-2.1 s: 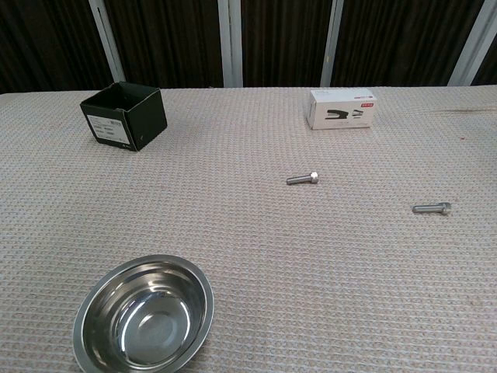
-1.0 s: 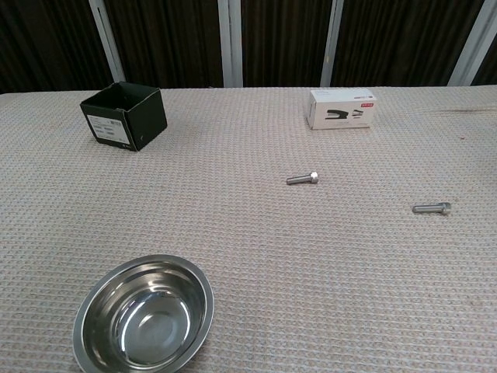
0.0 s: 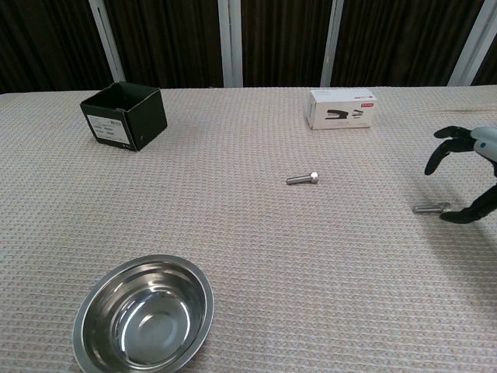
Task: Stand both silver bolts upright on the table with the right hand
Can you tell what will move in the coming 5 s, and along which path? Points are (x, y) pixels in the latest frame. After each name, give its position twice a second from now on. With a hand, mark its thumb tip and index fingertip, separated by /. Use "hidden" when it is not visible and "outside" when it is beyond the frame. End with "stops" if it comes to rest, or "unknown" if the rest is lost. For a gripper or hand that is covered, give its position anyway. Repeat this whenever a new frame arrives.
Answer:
silver bolt: (433, 208) (433, 208) (433, 208) (433, 208) (433, 208) (433, 208) (431, 209) (427, 208) (424, 192) (432, 192) (433, 196)
right robot hand: (441, 216)/(427, 173) (418, 212)/(414, 184) (412, 209)/(412, 191) (415, 213)/(415, 198) (418, 214)/(420, 202) (420, 214)/(422, 203) (419, 215)/(421, 204) (418, 211)/(421, 201) (426, 193)/(430, 184) (432, 192)/(436, 183) (434, 197)/(436, 186)

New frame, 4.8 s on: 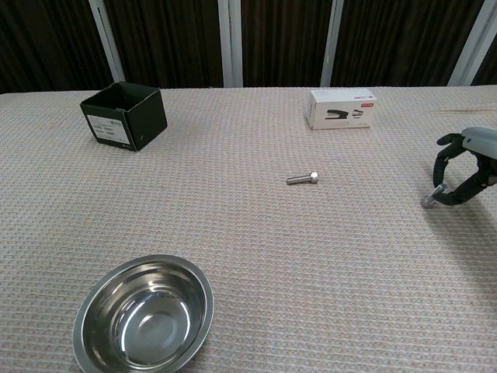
right robot hand: (434, 196)/(438, 186) (435, 198)/(434, 186) (431, 189)/(421, 162) (376, 138)/(361, 89) (304, 166)/(298, 122) (294, 185)/(293, 154) (291, 189)/(290, 166) (288, 186)/(290, 170) (286, 185)/(289, 171) (286, 187)/(290, 173) (291, 187)/(294, 175)

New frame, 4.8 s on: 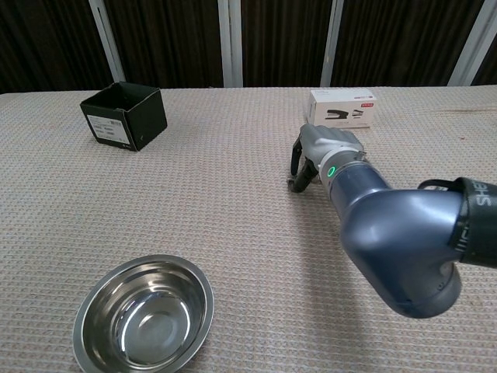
silver bolt: (304, 180) (306, 181) (308, 172) (317, 162) (325, 162) (328, 164) stops
right robot hand: (290, 186)/(294, 174) (292, 188)/(295, 177) (294, 174)/(299, 165) (311, 160)/(315, 152) (321, 160)/(325, 151) (324, 161)/(328, 152) (325, 162)/(329, 153) (326, 162)/(330, 152) (330, 160)/(331, 148) (338, 150)/(339, 136) (397, 110)/(398, 75)

